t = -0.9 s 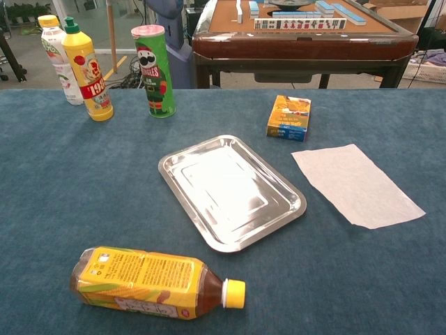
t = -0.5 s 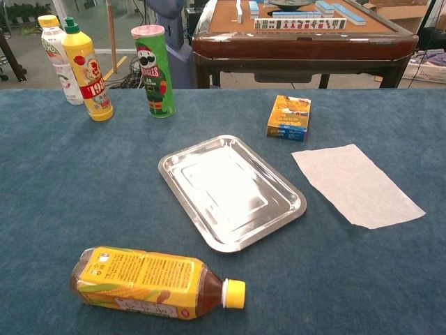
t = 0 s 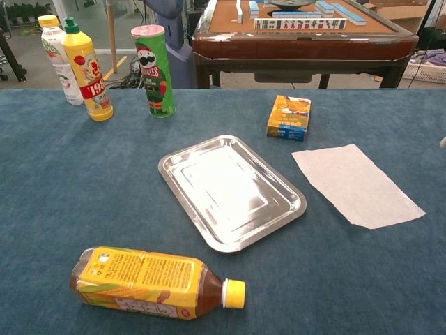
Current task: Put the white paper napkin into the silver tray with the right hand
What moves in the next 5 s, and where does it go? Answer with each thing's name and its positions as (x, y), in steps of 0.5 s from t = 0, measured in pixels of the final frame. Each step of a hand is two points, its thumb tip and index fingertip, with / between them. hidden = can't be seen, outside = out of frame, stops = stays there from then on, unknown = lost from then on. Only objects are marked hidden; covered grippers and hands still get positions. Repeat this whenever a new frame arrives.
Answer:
white paper napkin: (358, 185) (358, 185) (358, 185) (358, 185) (358, 184) (358, 183) (356, 177) (359, 151) (303, 131) (249, 162) (230, 182)
right robot hand: (445, 199)/(442, 146) (431, 213)/(393, 166) (387, 223)/(347, 176) (357, 230)/(322, 183) (354, 226)/(321, 179) (357, 218)/(341, 189) (358, 202)/(355, 194) (354, 147)/(351, 141) (285, 128)/(281, 119) (228, 164)/(223, 156) (220, 190)/(214, 184)

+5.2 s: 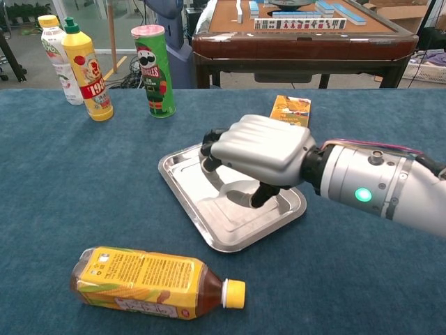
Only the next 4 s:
right robot hand: (228, 194)/(222, 190) (238, 206)/(226, 198) (249, 215)/(223, 199) (246, 220)/(212, 197) (239, 225)/(201, 199) (245, 222)/(201, 189) (300, 182)/(264, 150) (356, 147)/(326, 117) outside

